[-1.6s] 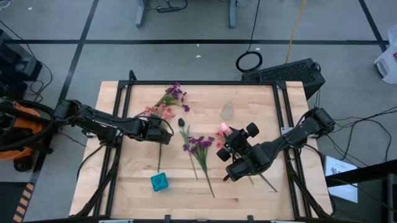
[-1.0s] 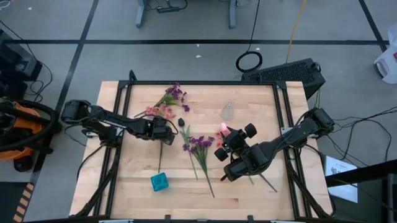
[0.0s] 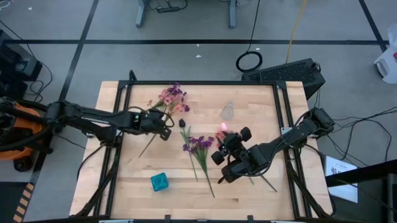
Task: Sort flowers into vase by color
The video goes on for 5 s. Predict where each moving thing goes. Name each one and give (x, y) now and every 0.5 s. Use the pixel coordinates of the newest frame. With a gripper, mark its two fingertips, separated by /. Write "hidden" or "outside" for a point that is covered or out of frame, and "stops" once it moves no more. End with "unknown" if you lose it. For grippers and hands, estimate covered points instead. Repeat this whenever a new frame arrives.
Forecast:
pink flower bunch: (163, 116) (176, 117) (189, 119) (194, 121) (198, 123) (197, 123) (195, 124) (198, 125) (217, 130) (231, 135) (234, 141)
robot's left gripper: (164, 122)/(165, 123) (179, 123)/(179, 124) (182, 136)/(182, 137) (190, 140)/(190, 141) (193, 140)/(193, 141) (193, 139)/(193, 140) (193, 139)/(193, 140) (187, 137)/(186, 145) (165, 130)/(168, 141) (155, 113)/(160, 123) (158, 111)/(162, 122)
robot's right gripper: (216, 136)/(222, 132) (199, 144)/(203, 139) (194, 144)/(195, 137) (188, 149)/(189, 136) (187, 144)/(188, 134) (188, 142)/(188, 139) (187, 141)/(188, 136) (188, 139)/(188, 139) (210, 148)/(210, 148) (239, 152)/(239, 152) (243, 155)/(243, 155)

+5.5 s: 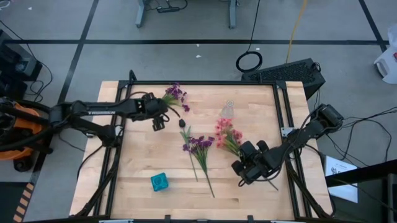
purple flower bunch: (168, 100) (168, 100) (168, 100) (168, 100) (169, 101) (169, 103) (170, 104) (167, 115) (163, 131) (165, 139) (168, 147)
robot's left gripper: (159, 106)/(162, 115) (157, 102)/(161, 111) (160, 100)/(162, 109) (161, 101)/(163, 109) (162, 106)/(163, 106) (160, 105)/(160, 106) (167, 109)/(168, 110) (165, 125)/(165, 126) (164, 140)/(163, 141) (163, 151)/(163, 152) (169, 158)/(169, 159)
robot's right gripper: (241, 154)/(242, 153) (240, 156)/(244, 153) (240, 159)/(246, 154) (236, 158)/(242, 152) (234, 159)/(239, 153) (229, 160)/(233, 154) (217, 166)/(221, 158) (198, 167)/(200, 157) (178, 157)/(179, 147) (169, 156)/(172, 143) (167, 161)/(169, 147)

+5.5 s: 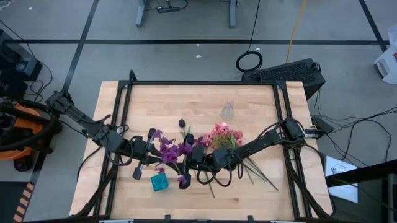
purple flower bunch: (170, 155) (169, 155) (169, 154) (163, 156) (158, 157) (154, 156) (150, 161) stops
robot's left gripper: (169, 159)/(168, 160) (168, 160)/(168, 162) (161, 162)/(155, 175) (154, 157)/(148, 170) (154, 144)/(152, 157) (150, 135)/(150, 148) (150, 134)/(149, 147) (151, 137)/(151, 150) (152, 143)/(151, 155) (151, 148)/(149, 161) (152, 154)/(150, 167)
robot's right gripper: (162, 160)/(163, 152) (163, 156)/(163, 156) (162, 158)/(162, 158) (154, 163)/(154, 163) (154, 165)/(154, 165) (152, 163)/(152, 163) (148, 168)/(148, 168) (150, 167)/(150, 167) stops

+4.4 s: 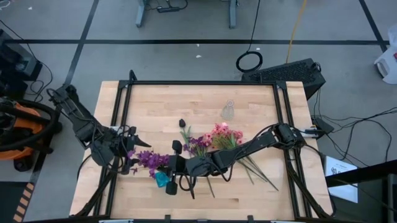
purple flower bunch: (151, 162) (150, 163) (150, 164) (150, 164) (151, 168) (154, 170) (154, 173) (151, 177) (149, 182) (149, 185) (152, 187)
robot's left gripper: (151, 147)/(149, 159) (153, 153)/(151, 166) (149, 157)/(147, 170) (154, 164)/(152, 177) (153, 166)/(151, 180) (151, 168)/(148, 182) (151, 168)/(148, 182) (146, 165)/(144, 178) (146, 156)/(146, 168) stops
robot's right gripper: (152, 166)/(152, 165) (151, 167)/(152, 166) (152, 167)/(152, 166) (153, 168)/(153, 167) (153, 173)/(154, 168) (156, 180)/(160, 167) (167, 180)/(171, 166) (183, 178)/(188, 165) (186, 175)/(191, 165) (189, 169)/(194, 164) (189, 165)/(192, 163)

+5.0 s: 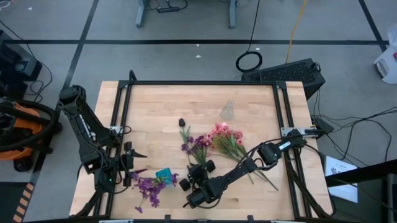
black tulip: (186, 142) (180, 140) (174, 138) (178, 137) (166, 136) (129, 136) (109, 137) (104, 141) (104, 143) (102, 148) (100, 151)
robot's left gripper: (147, 157)/(147, 169) (147, 157)/(147, 170) (148, 158)/(148, 170) (147, 157)/(146, 170) (143, 153)/(140, 167) (142, 152)/(139, 166) (137, 149)/(134, 165) (132, 148)/(127, 165) (136, 152)/(133, 161) stops
robot's right gripper: (189, 165)/(192, 163) (191, 163)/(191, 163) (188, 161)/(188, 161) (197, 162)/(197, 162) (195, 160)/(195, 160) (162, 154)/(162, 154) (149, 151)/(149, 151) (147, 155)/(147, 155) stops

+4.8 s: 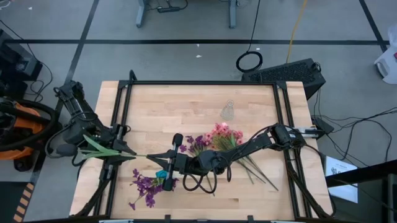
black tulip: (100, 152) (100, 150) (103, 145) (106, 140) (116, 133) (127, 130) (132, 131) (132, 131) (132, 130) (142, 129) (162, 151)
robot's left gripper: (136, 156)/(135, 159) (136, 155)/(135, 159) (141, 147)/(141, 148) (140, 141)/(140, 141) (145, 129)/(145, 130) (150, 127)/(150, 127) (152, 129)/(152, 130) (152, 130)/(152, 131) (152, 130)/(152, 131) (152, 128)/(153, 134) (150, 132)/(151, 143)
robot's right gripper: (147, 154)/(147, 154) (148, 154)/(148, 154) (151, 153)/(153, 149) (146, 147)/(149, 137) (142, 138)/(144, 129) (138, 133)/(140, 125) (138, 132)/(139, 127) (139, 133)/(139, 130) (139, 131)/(140, 131) (146, 131)/(146, 131) (166, 154)/(166, 154)

